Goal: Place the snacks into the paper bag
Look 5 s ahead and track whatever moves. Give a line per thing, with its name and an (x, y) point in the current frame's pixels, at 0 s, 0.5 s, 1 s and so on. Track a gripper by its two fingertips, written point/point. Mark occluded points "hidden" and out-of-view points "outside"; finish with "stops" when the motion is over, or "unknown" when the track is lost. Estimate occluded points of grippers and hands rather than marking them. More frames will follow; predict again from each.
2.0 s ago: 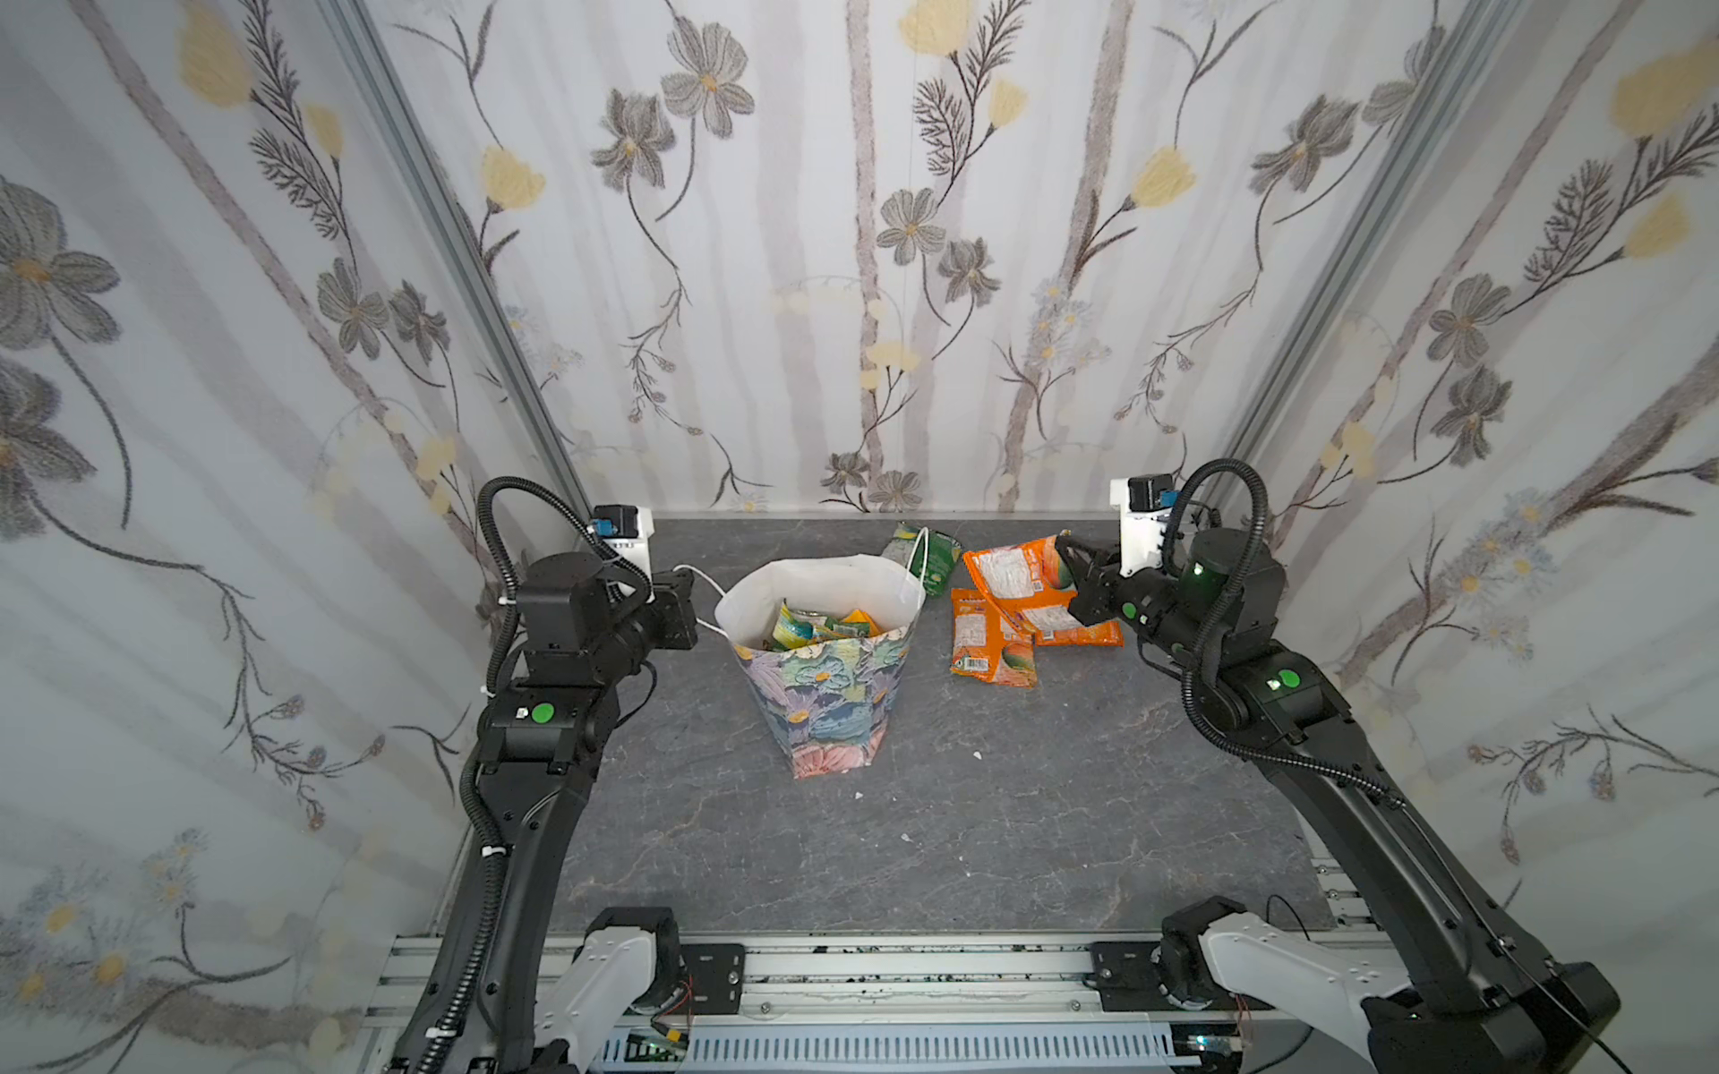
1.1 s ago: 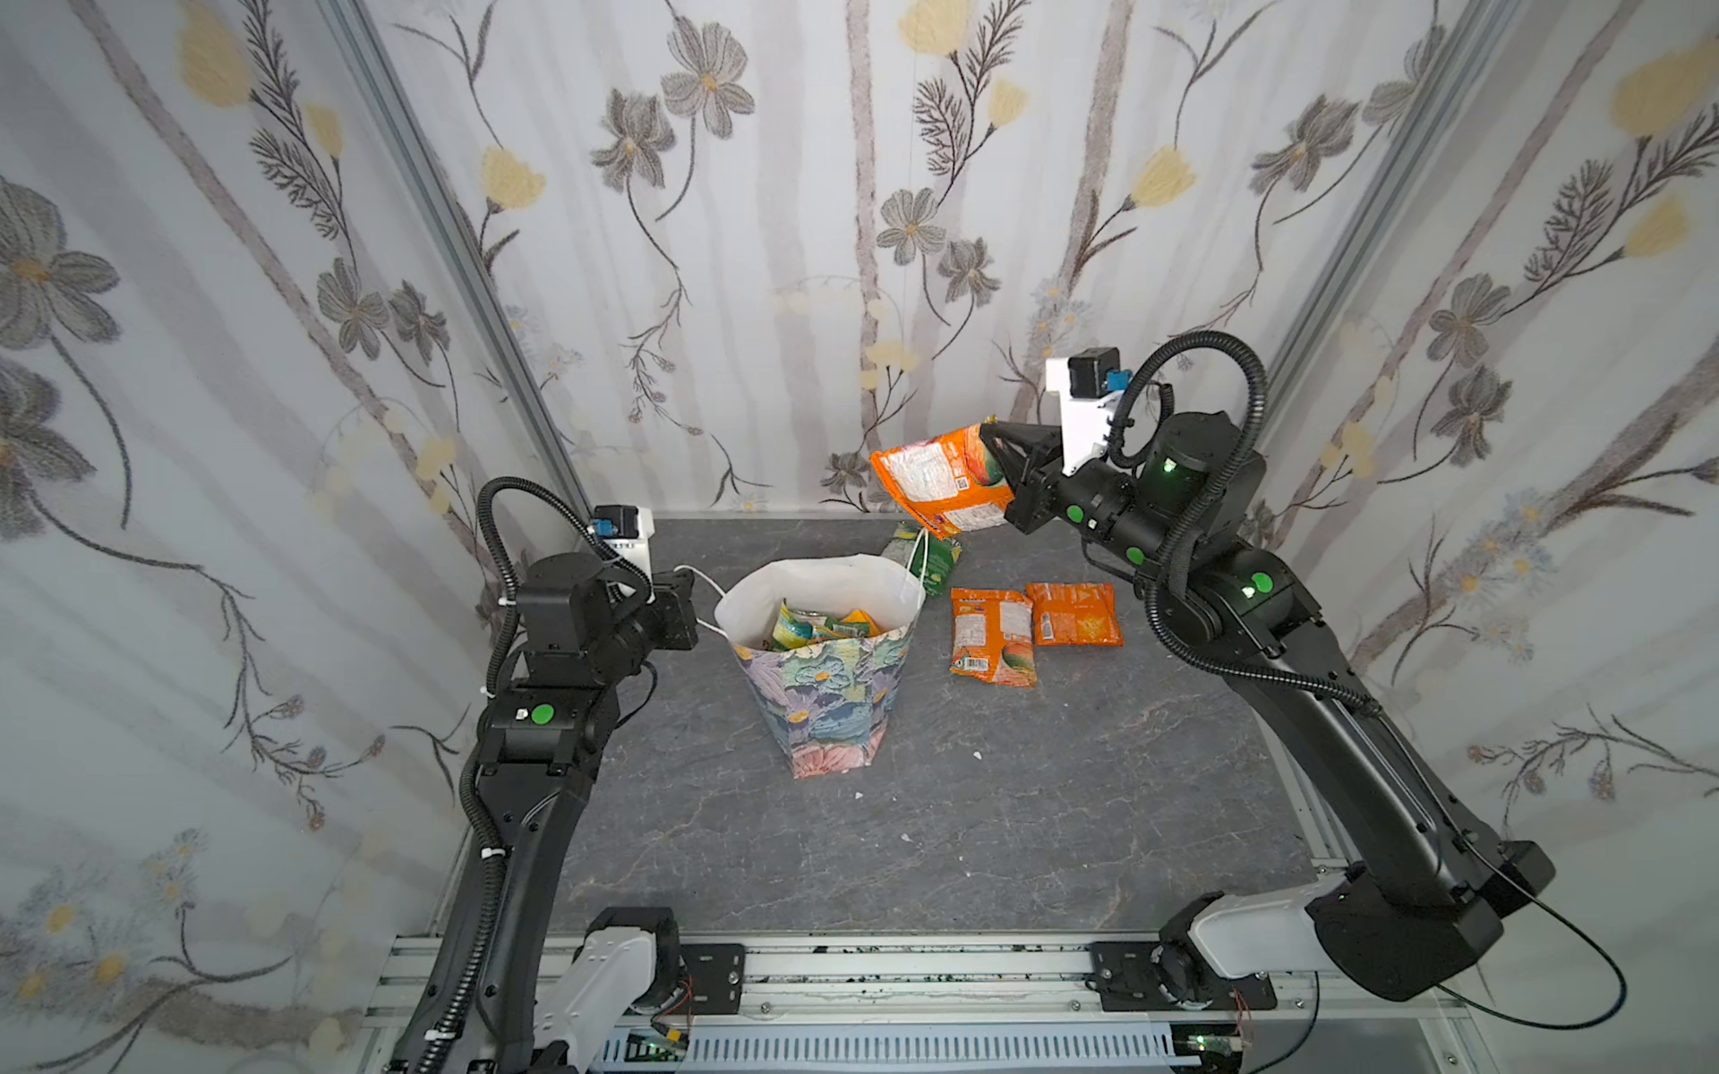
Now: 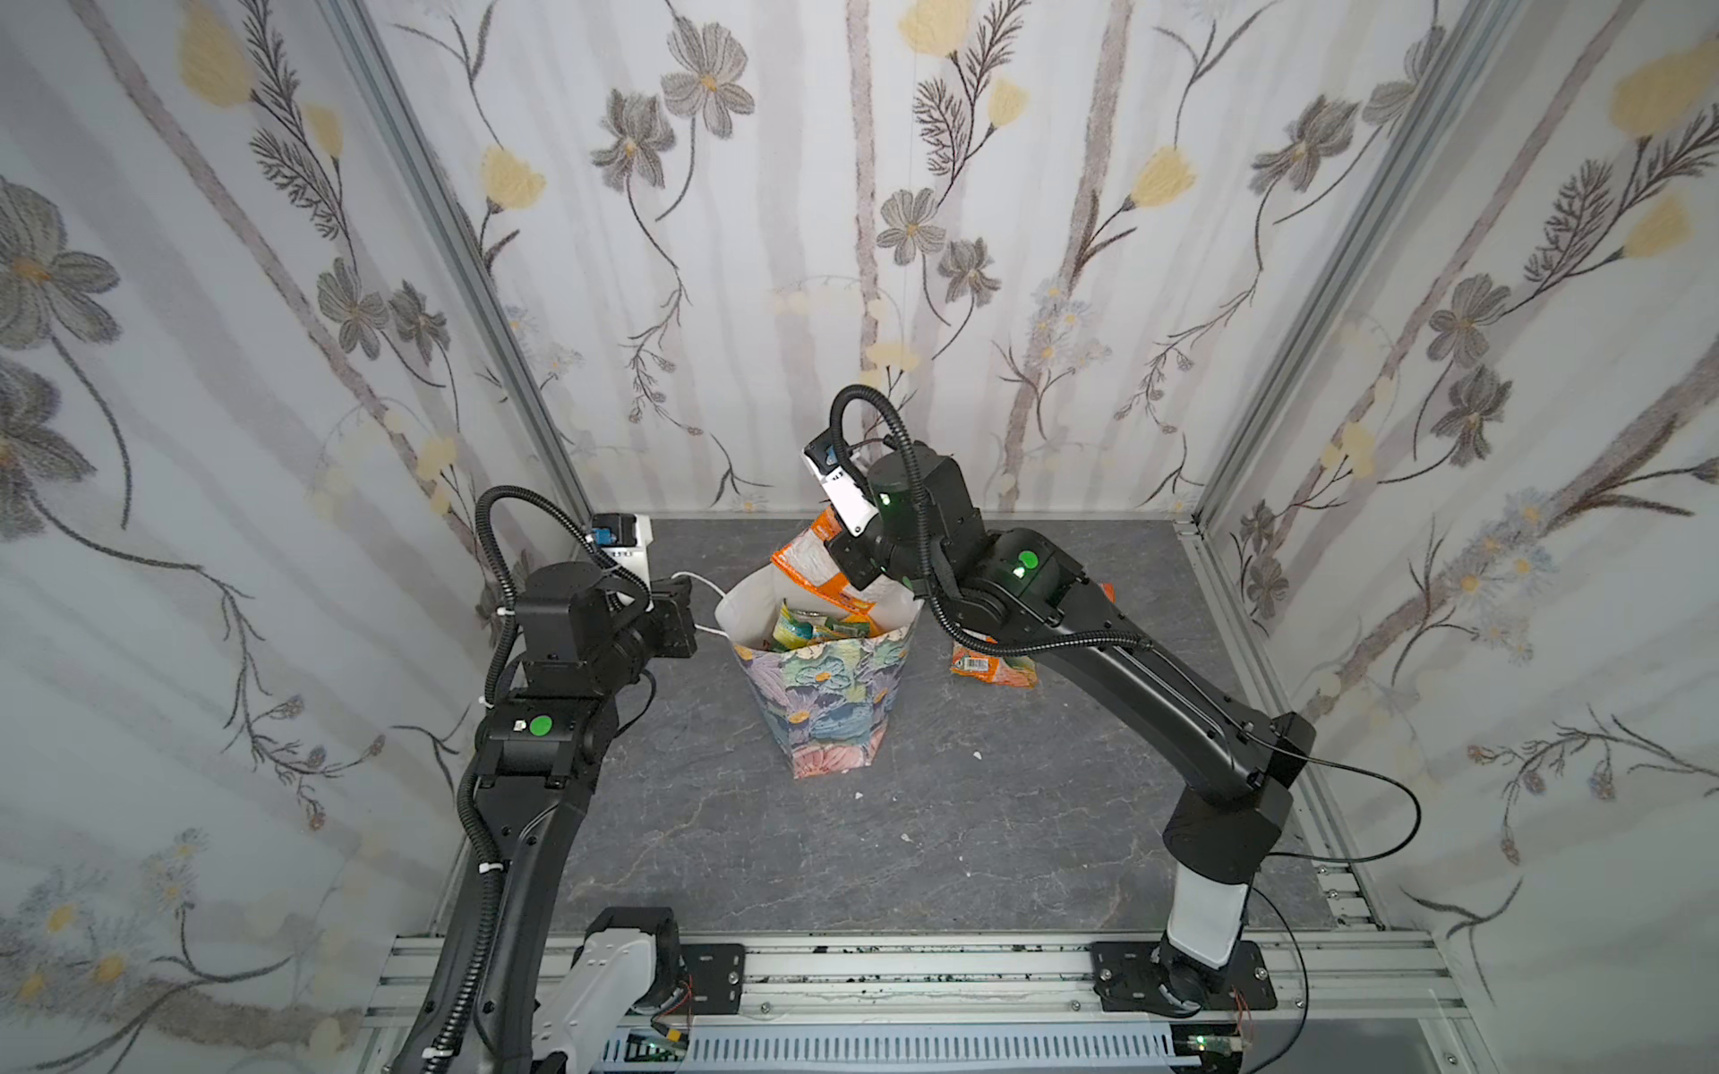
orange and white snack packet: (827, 567) (822, 580) (818, 593) (814, 609) (811, 615) (822, 620) (824, 621) (822, 621) (830, 588) (792, 593) (791, 605)
robot's right gripper: (836, 505)/(838, 504) (836, 511)/(837, 510) (829, 522)/(830, 521) (799, 555)/(800, 554) (794, 570)/(795, 568) (806, 571)/(830, 540) (824, 599)/(850, 561) (836, 591)/(838, 587) (842, 540)/(843, 539) (807, 559)/(808, 558) (793, 567)/(794, 566)

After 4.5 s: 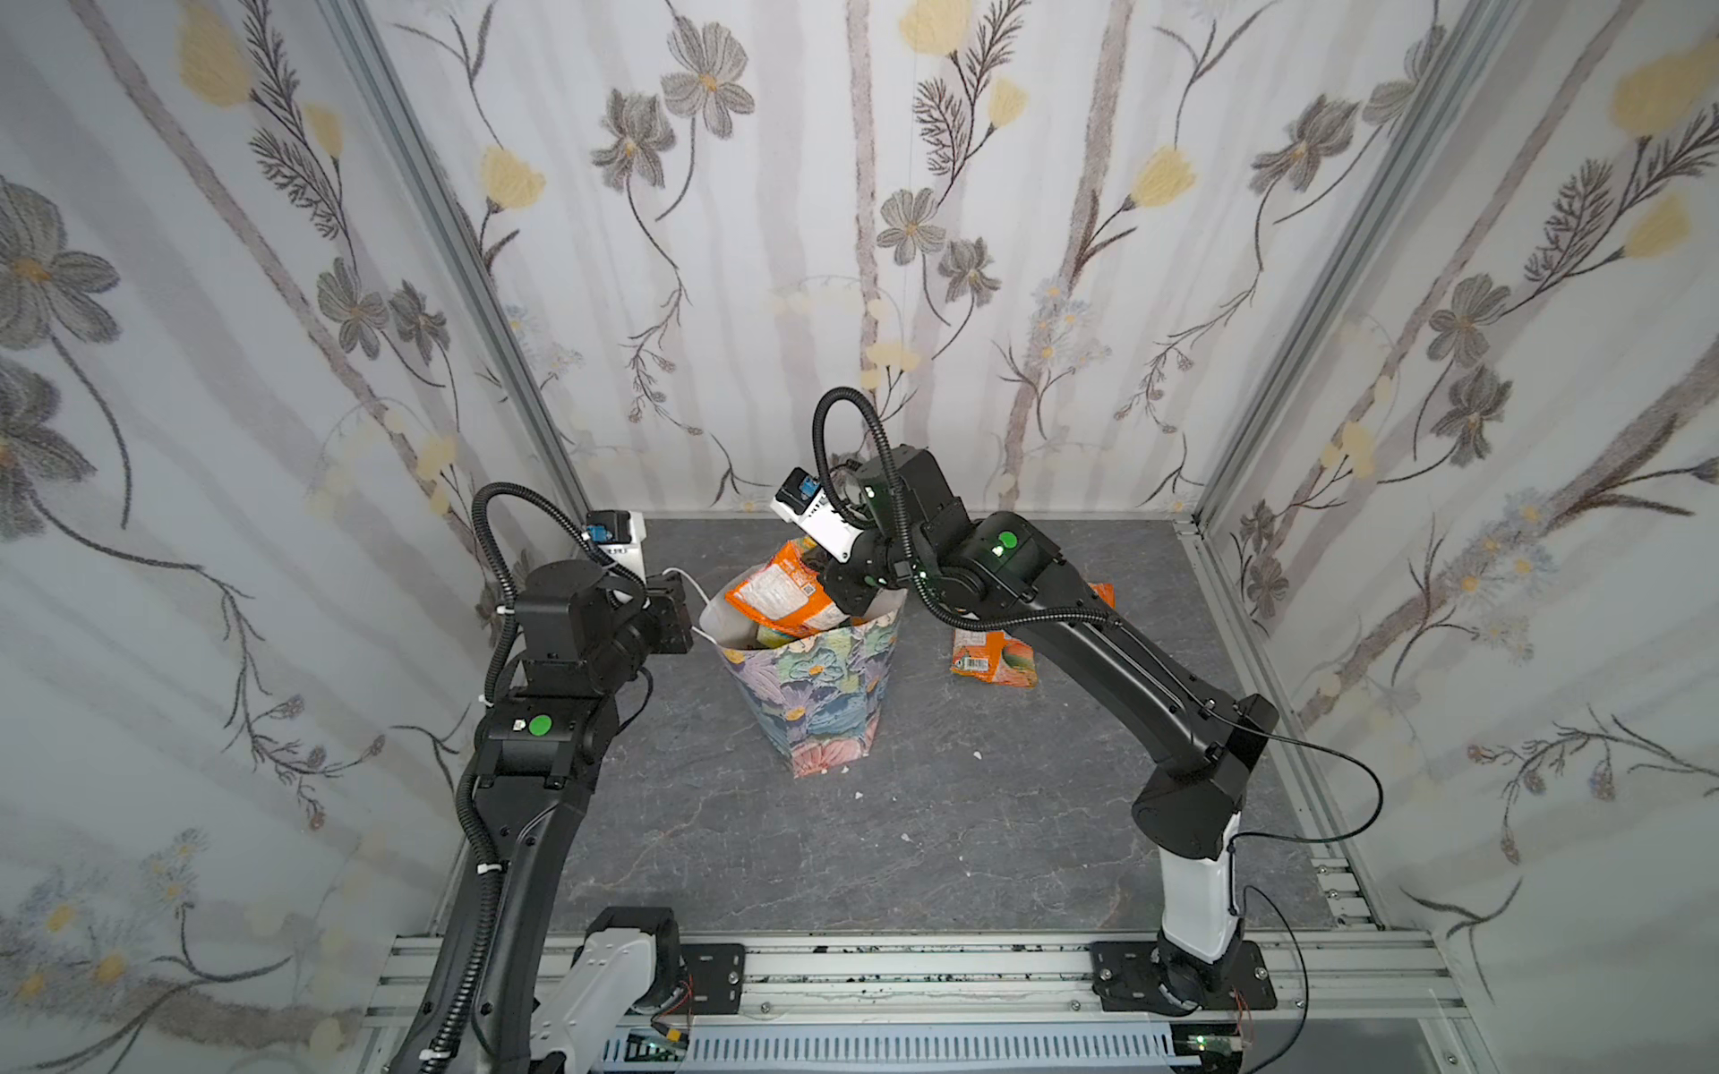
orange and white snack packet: (792, 593) (791, 605) (801, 591) (812, 607) (800, 636) (789, 654) (783, 656) (773, 659) stops
robot's left gripper: (674, 578)/(676, 578) (678, 578)/(680, 578) (734, 585)/(736, 585) (745, 592)/(747, 592) (752, 602)/(754, 603) (723, 605)/(725, 605) (696, 598)/(698, 598) (667, 598)/(669, 598) (645, 595)/(647, 595) stops
robot's right gripper: (807, 559)/(808, 558) (793, 567)/(794, 567) (789, 562)/(790, 562) (813, 581)/(814, 581) (780, 606)/(780, 606) (728, 619)/(758, 616) (788, 579)/(834, 560) (775, 619)/(805, 588) (868, 558)/(902, 530) (1022, 602)/(1059, 603) (1024, 626)/(1057, 633)

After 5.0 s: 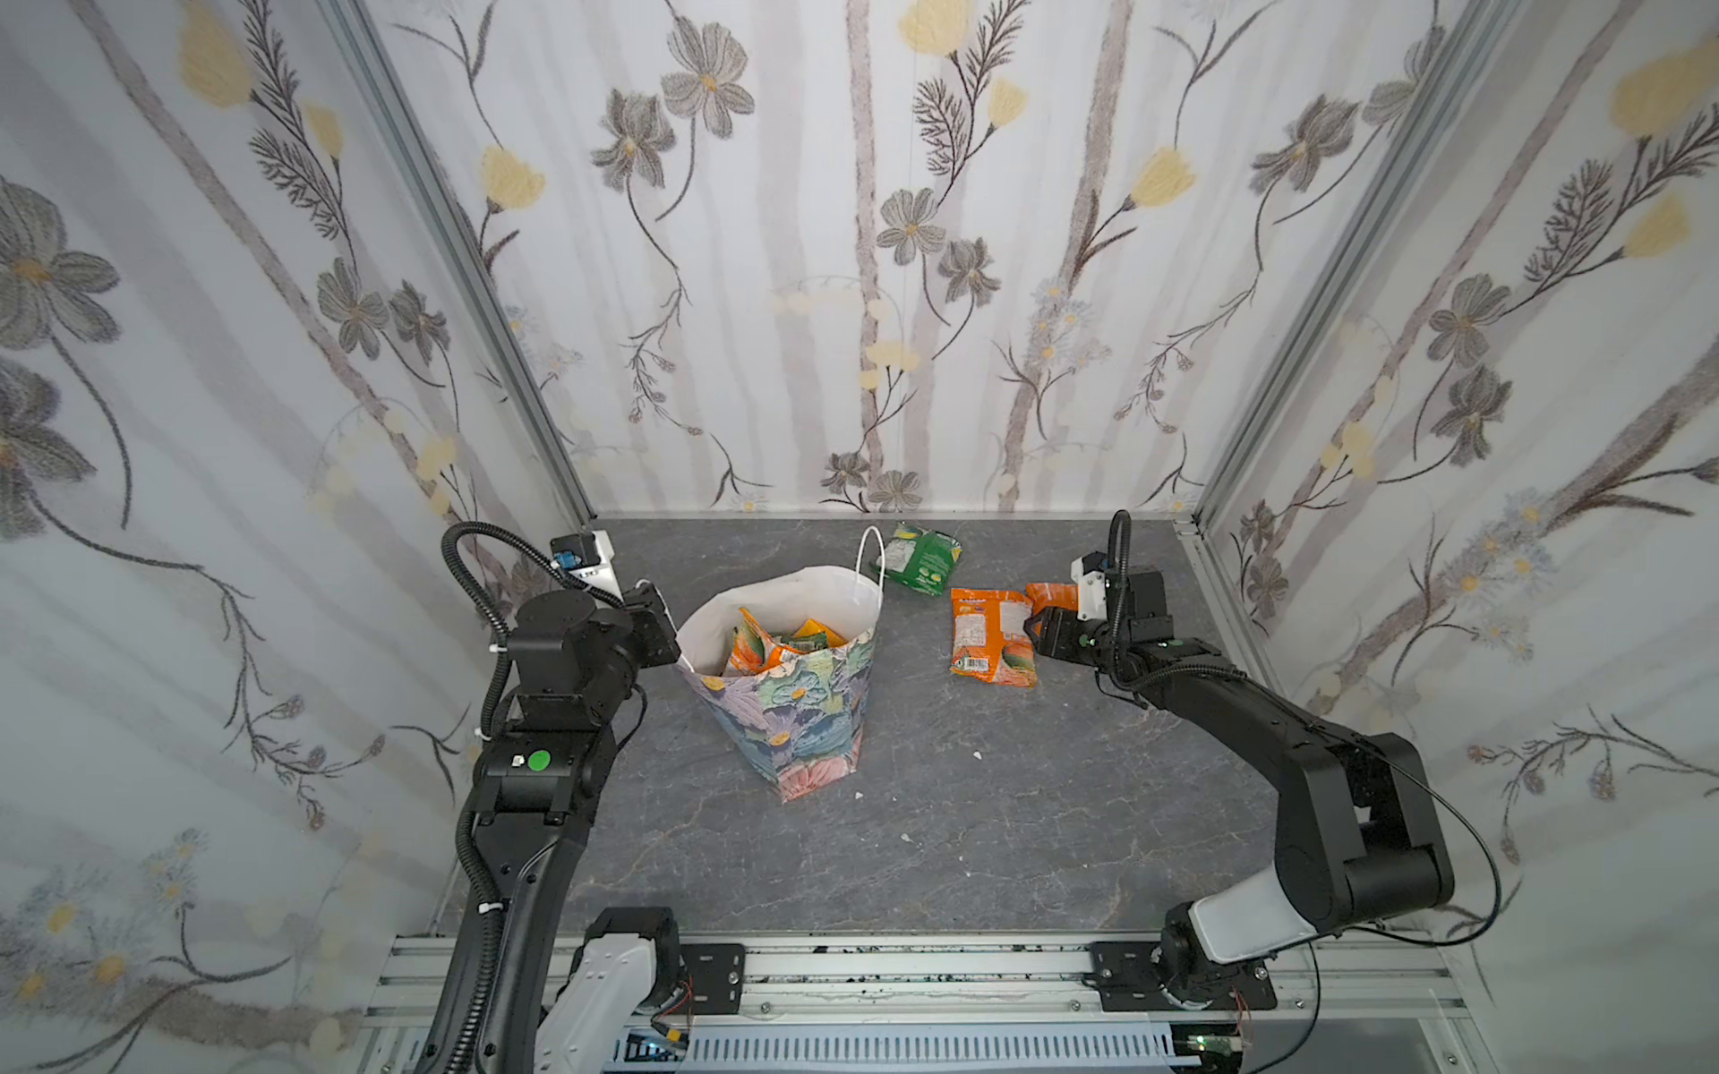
orange and white snack packet: (994, 636) (994, 636) (994, 636) (994, 636) (993, 636) (990, 635) (1001, 626) (1010, 590) (1005, 545) (997, 505) (921, 475)
robot's right gripper: (1024, 626)/(1057, 633) (1010, 638)/(1040, 644) (1010, 637)/(1040, 645) (1005, 639)/(1036, 649) (1008, 639)/(1030, 648) (1018, 644)/(1020, 645) (1018, 628)/(1019, 628) (1019, 582)/(1020, 582) (1018, 547)/(1019, 547) (1012, 502)/(1013, 502) (946, 468)/(947, 467)

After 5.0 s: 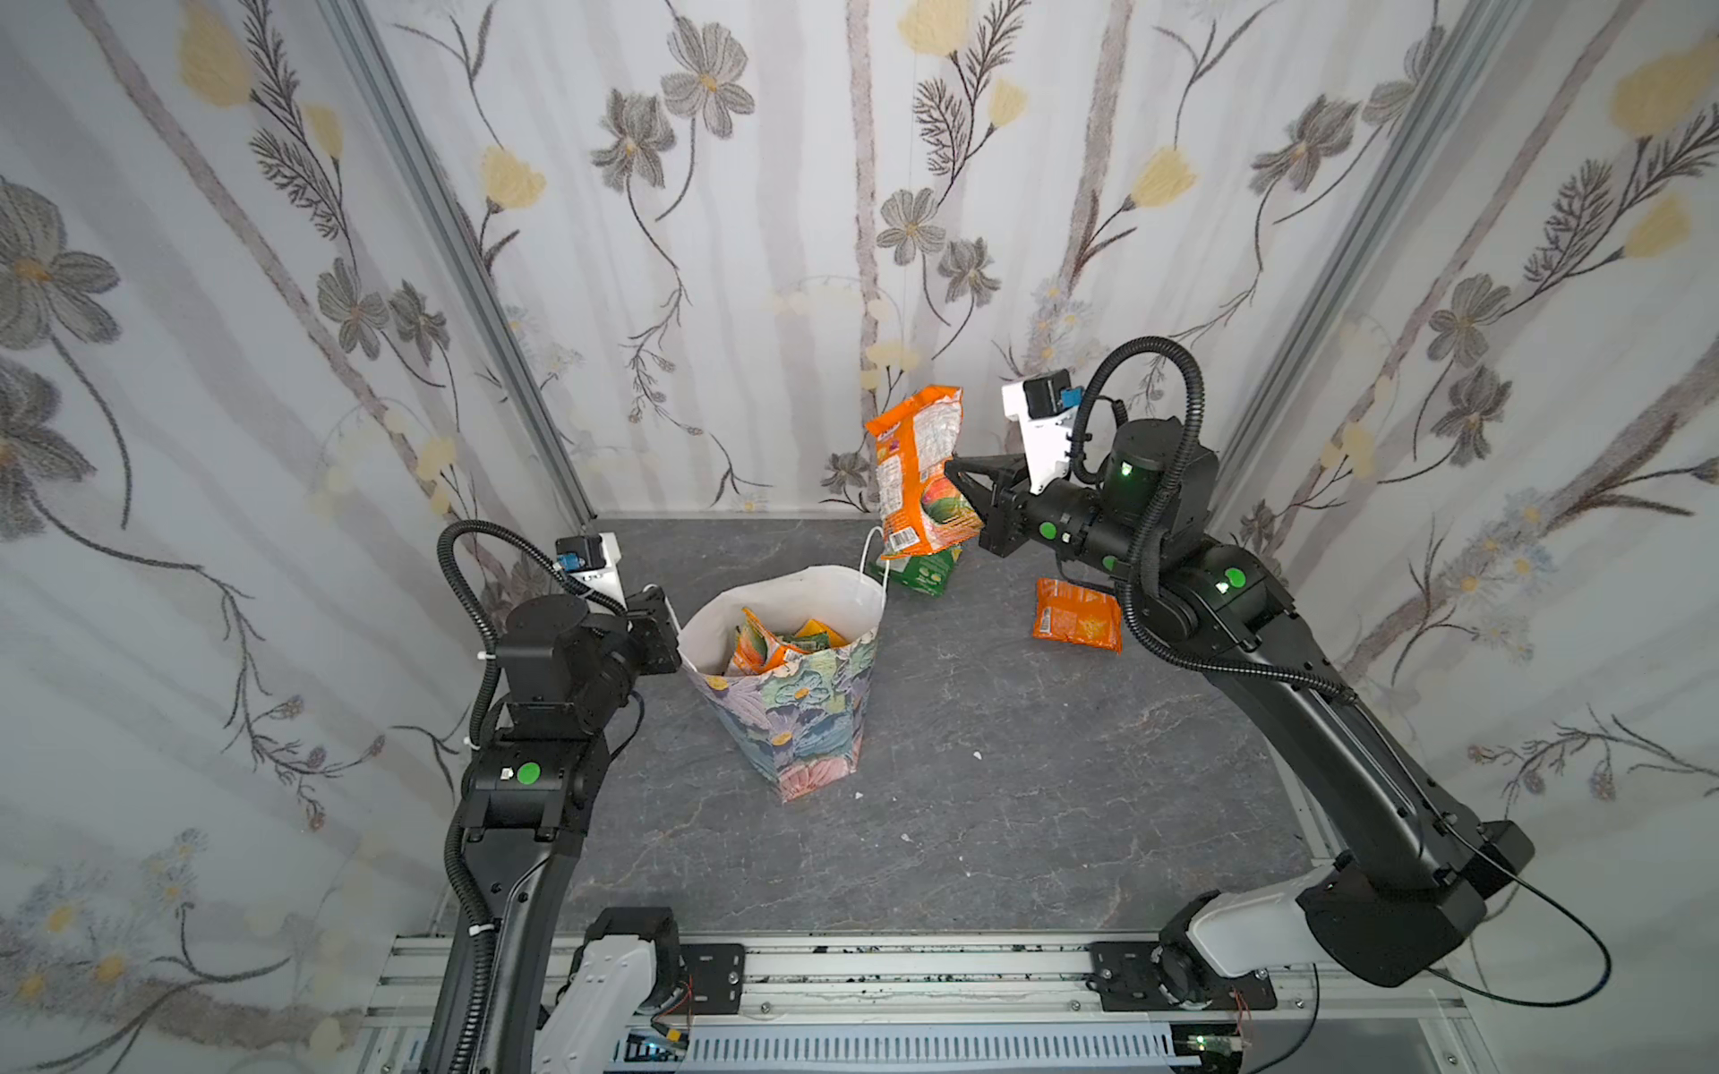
orange and white snack packet: (921, 475) (849, 510) (823, 563) (825, 575) (823, 579) (814, 585) (814, 593) (819, 591) (819, 591) (812, 583) (798, 588)
robot's right gripper: (946, 468)/(947, 467) (868, 503)/(869, 502) (850, 552)/(851, 551) (851, 565)/(851, 563) (846, 568)/(847, 566) (831, 574)/(832, 572) (823, 587)/(834, 556) (778, 535)/(812, 473) (781, 566)/(810, 515) (795, 555)/(795, 554) (773, 559)/(774, 558)

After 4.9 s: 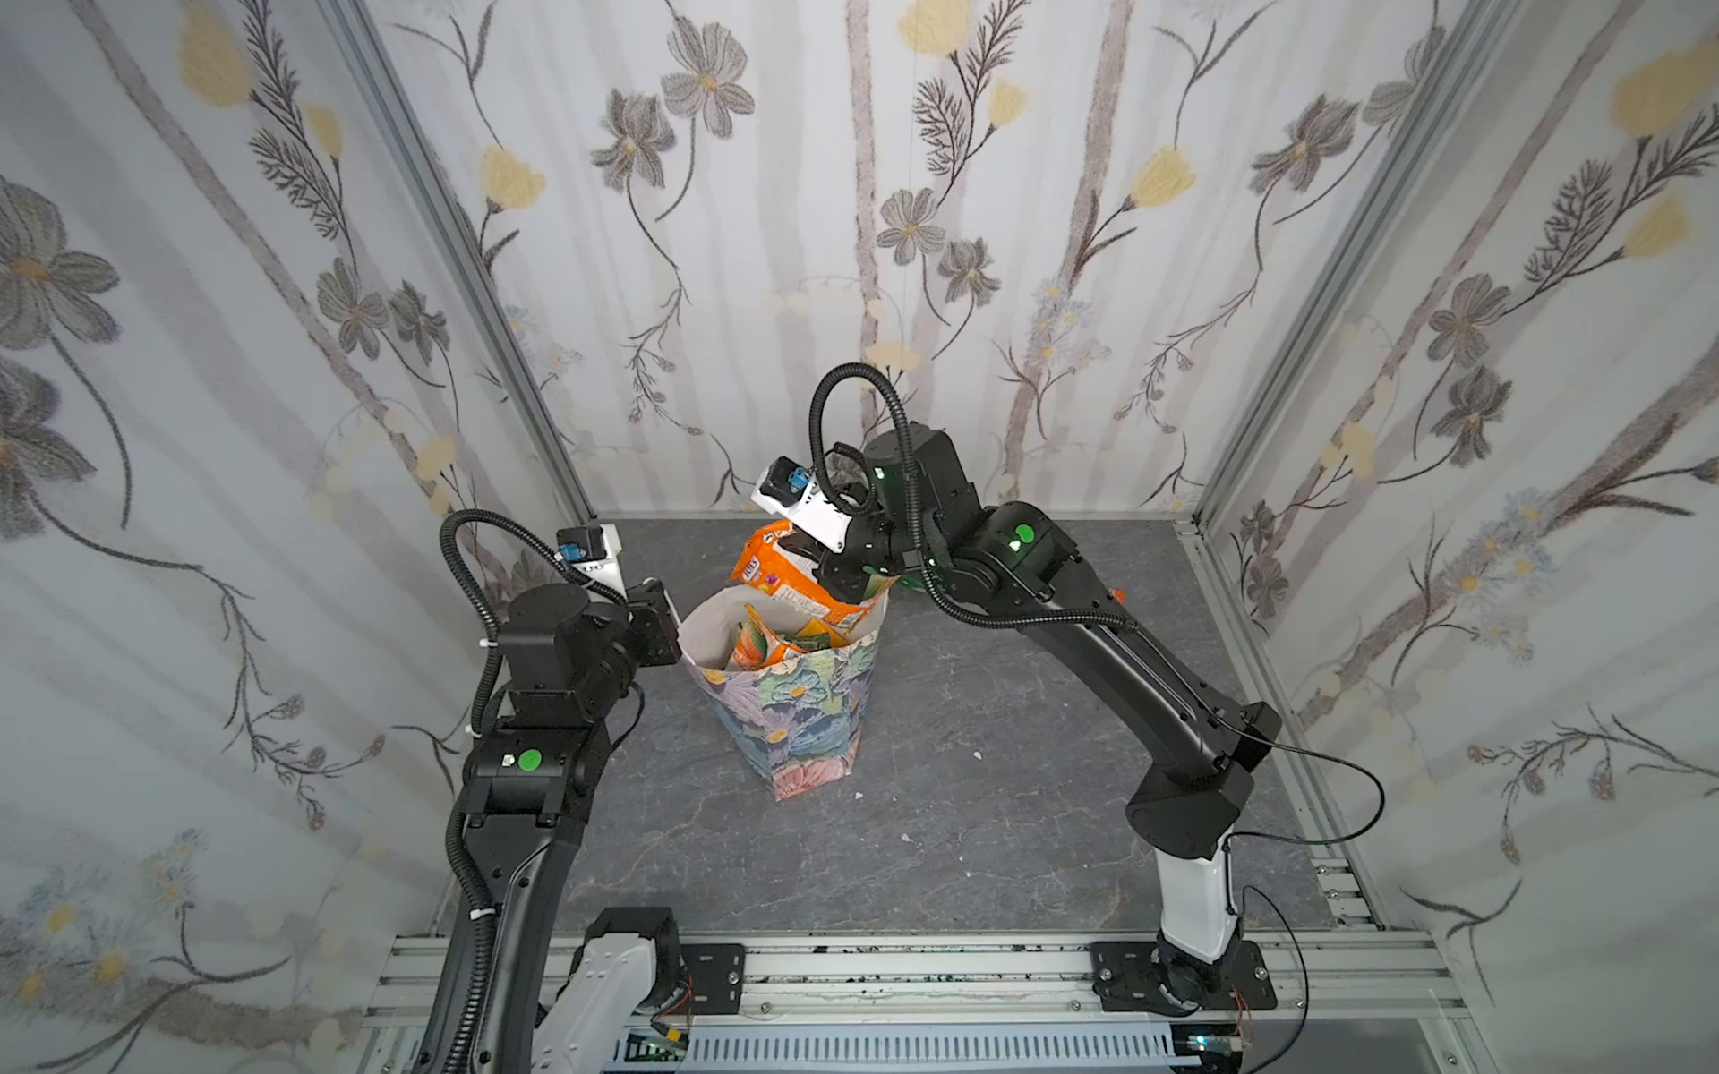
orange and white snack packet: (806, 577) (777, 624) (778, 642) (775, 653) (780, 659) stops
robot's right gripper: (783, 544)/(784, 542) (754, 593)/(754, 592) (756, 625)/(756, 624) (748, 628)/(748, 627) (764, 646)/(764, 645) (750, 659)/(757, 596) (765, 619)/(771, 583) (778, 637)/(779, 631) (794, 636)/(800, 603) (791, 647)/(794, 633) (787, 655)/(788, 653)

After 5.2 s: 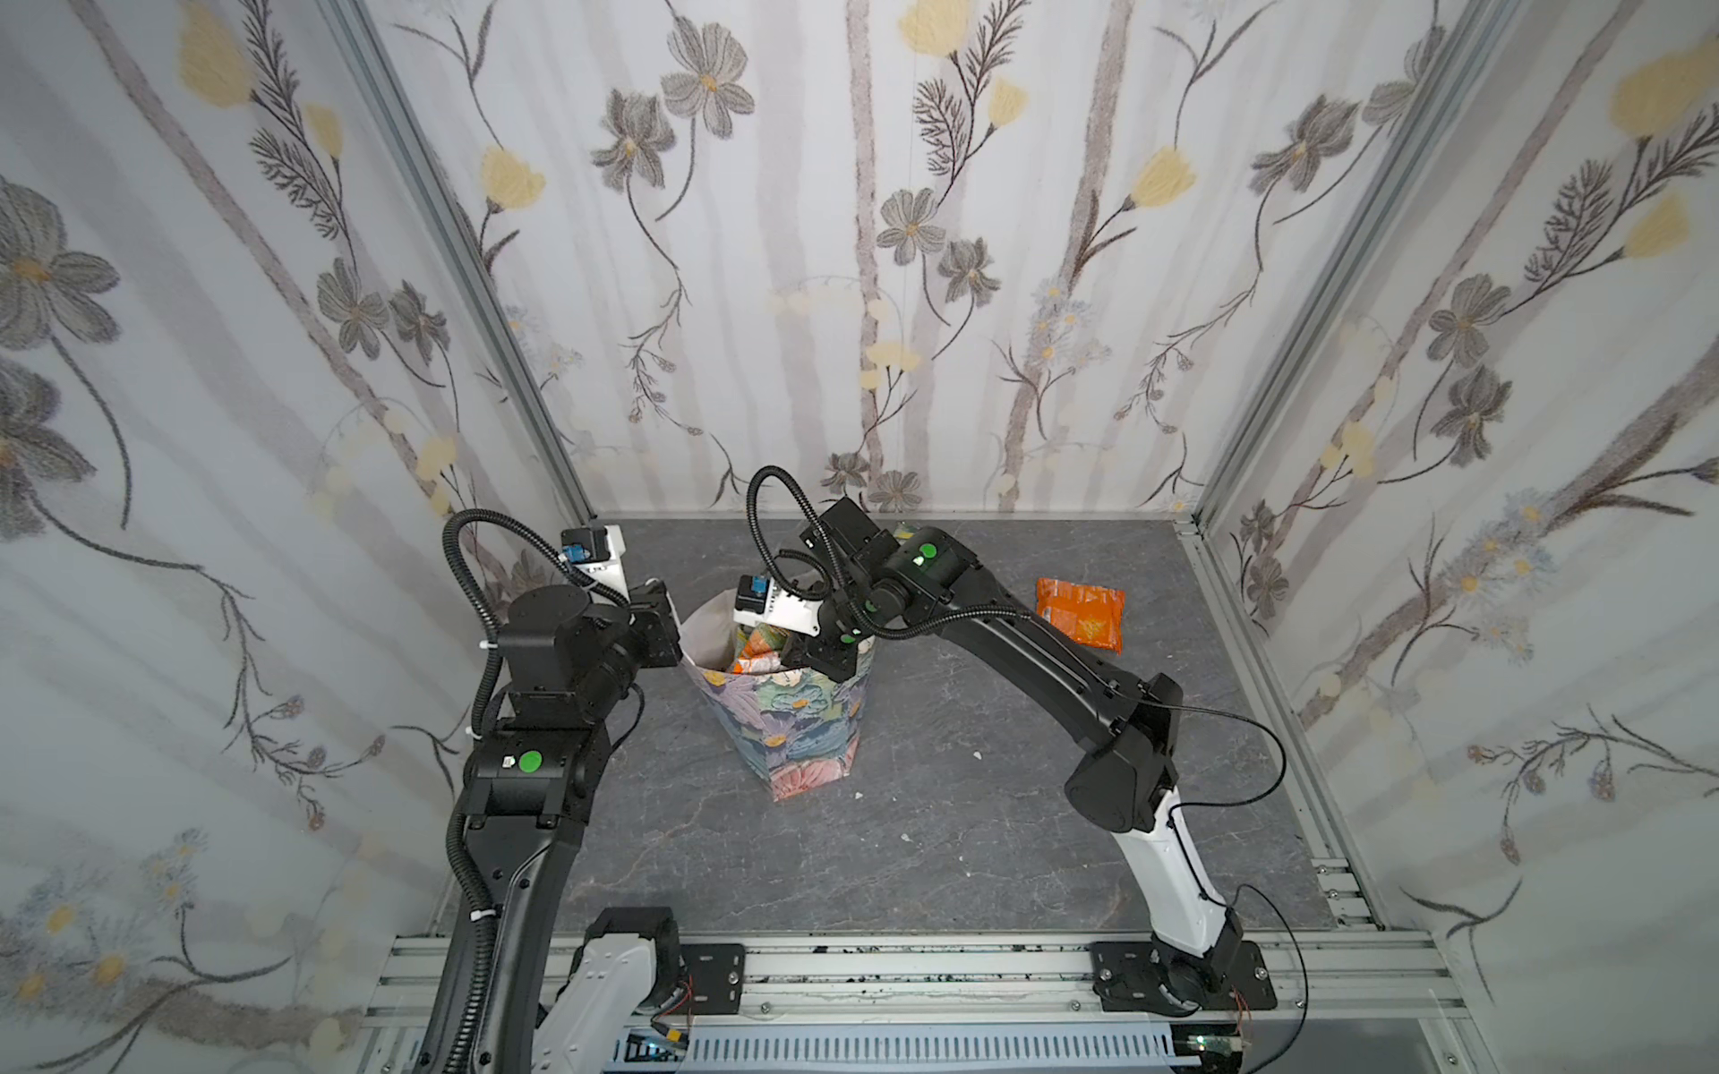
small orange snack packet: (1080, 615) hidden (1080, 615) (1080, 615) (1079, 615) (1078, 615) (1077, 615) (1080, 613) (1086, 609) (1087, 594) (1074, 542)
robot's right gripper: (786, 664)/(786, 663) (781, 587)/(792, 554) (1023, 517)/(1058, 508) (1112, 593)/(1150, 606) (1104, 610)/(1140, 625) (1093, 613)/(1128, 622) (1086, 627)/(1117, 634) (1090, 636)/(1110, 640) (1099, 633)/(1109, 635) (1106, 611)/(1106, 612) (1090, 551)/(1091, 551)

